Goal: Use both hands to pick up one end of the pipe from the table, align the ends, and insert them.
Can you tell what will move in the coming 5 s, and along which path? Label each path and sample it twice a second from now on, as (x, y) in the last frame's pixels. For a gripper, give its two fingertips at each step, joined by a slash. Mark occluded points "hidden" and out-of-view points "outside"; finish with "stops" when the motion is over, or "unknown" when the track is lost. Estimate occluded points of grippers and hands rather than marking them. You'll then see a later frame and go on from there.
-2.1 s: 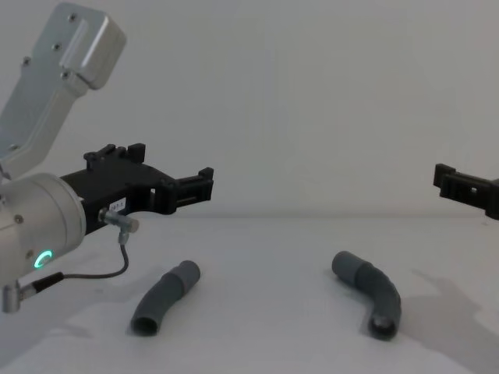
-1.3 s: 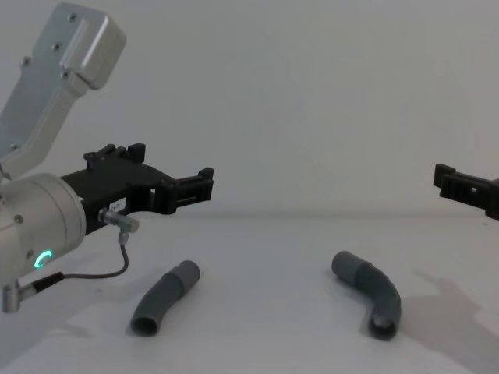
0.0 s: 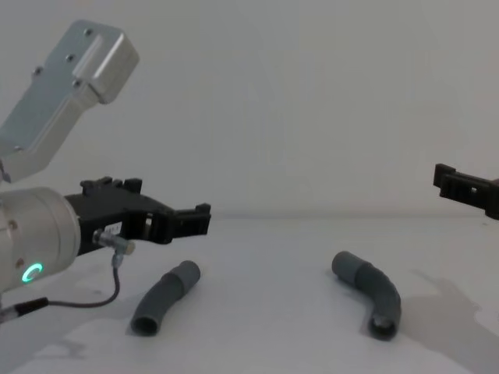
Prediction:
robot's left gripper: (139, 186)/(204, 214) (124, 221)/(189, 249) (124, 243)/(186, 269) (129, 258)/(188, 284) (135, 260)/(194, 286) (137, 264)/(195, 290) (142, 276)/(192, 297) (154, 284)/(177, 293) stops
robot's right gripper: (437, 169)/outside (437, 169)/outside (437, 169)/outside (437, 169)/outside (437, 169)/outside (437, 169)/outside (437, 169)/outside (437, 169)/outside (422, 169)/(489, 155) (395, 187)/(455, 168) (380, 214)/(440, 195)

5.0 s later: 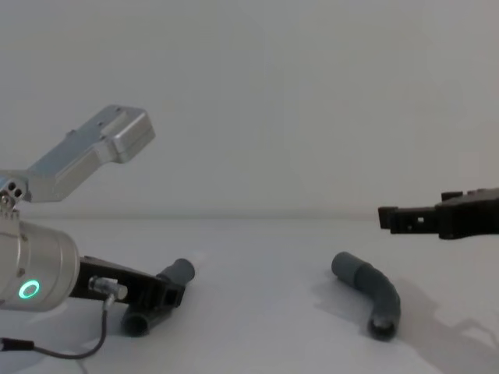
gray hose with white connector: (160, 294) (160, 294) (160, 294) (160, 294) (160, 294) (160, 294) (160, 294) (160, 294) (160, 294) (157, 290) (150, 262)
gray hose with wide cuff: (373, 288) (373, 288) (373, 288) (373, 288) (373, 288) (371, 289) (362, 291) (363, 295) (363, 295) (365, 280) (375, 238)
robot's left gripper: (155, 286)/(176, 294) (155, 286)/(176, 294) (155, 286)/(176, 294) (155, 286)/(176, 294) (155, 286)/(176, 294) (155, 286)/(176, 294) (155, 286)/(176, 294) (155, 286)/(176, 294) (155, 286)/(176, 294) (154, 285)/(176, 294) (148, 254)/(169, 264)
robot's right gripper: (380, 214)/(440, 195) (366, 241)/(426, 221) (348, 260)/(409, 238) (339, 272)/(401, 256) (331, 290)/(393, 274) (329, 294)/(387, 279) (342, 292)/(372, 284) (354, 289)/(364, 286) (354, 289)/(364, 287) (353, 283)/(363, 280) (363, 226)/(372, 224)

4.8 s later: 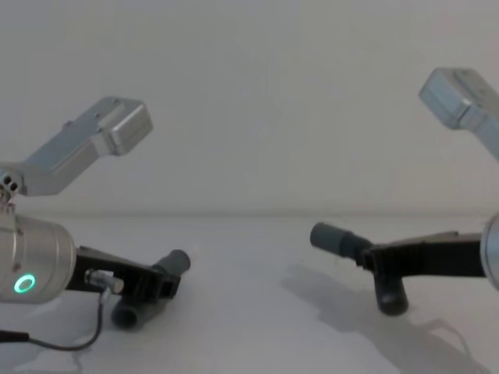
gray hose with white connector: (153, 285) (146, 227) (159, 207) (178, 208) (199, 210) (215, 213) (226, 216) (232, 218) (234, 219) (237, 221) (238, 227)
gray hose with wide cuff: (366, 258) (388, 207) (416, 197) (433, 192) (430, 212) (424, 223) (419, 224) (418, 223) (417, 223) (416, 223) (412, 220)
robot's left gripper: (151, 277)/(172, 286) (147, 216)/(167, 227) (159, 186)/(177, 200) (186, 201)/(200, 217) (210, 203)/(221, 220) (225, 207)/(234, 225) (236, 213)/(243, 231) (244, 208)/(251, 226) (246, 211)/(252, 229) (248, 216)/(253, 235) (249, 222)/(255, 242)
robot's right gripper: (357, 253)/(366, 251) (377, 201)/(386, 198) (406, 188)/(414, 183) (424, 183)/(430, 177) (419, 204)/(424, 196) (411, 221)/(415, 213) (405, 219)/(409, 211) (403, 219)/(407, 211) (405, 218)/(409, 211) (403, 216)/(406, 208) (399, 211)/(402, 203)

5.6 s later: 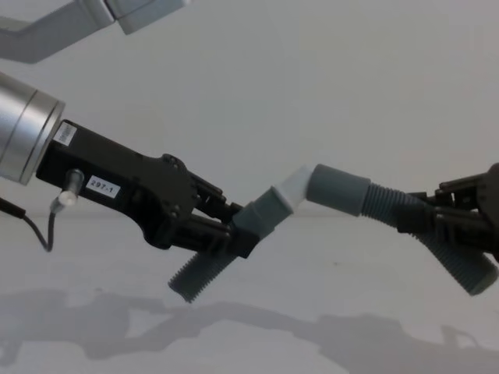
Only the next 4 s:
gray hose with white connector: (239, 234) (233, 240) (229, 248) (228, 253) (227, 257) (223, 261) (220, 263) stops
gray hose with wide cuff: (406, 216) (407, 221) (408, 224) (408, 226) (407, 230) (405, 237) (404, 241) (398, 242) (390, 249)
robot's left gripper: (249, 224)/(253, 245) (244, 231)/(246, 253) (240, 238)/(240, 262) (240, 243)/(239, 267) (238, 248)/(236, 272) (233, 251)/(229, 275) (229, 254)/(221, 280) stops
robot's right gripper: (394, 213)/(397, 204) (395, 217)/(397, 209) (396, 222)/(398, 212) (396, 223)/(397, 213) (395, 230)/(396, 218) (393, 239)/(393, 226) (392, 241)/(392, 228) (387, 243)/(387, 230) (377, 252)/(377, 238)

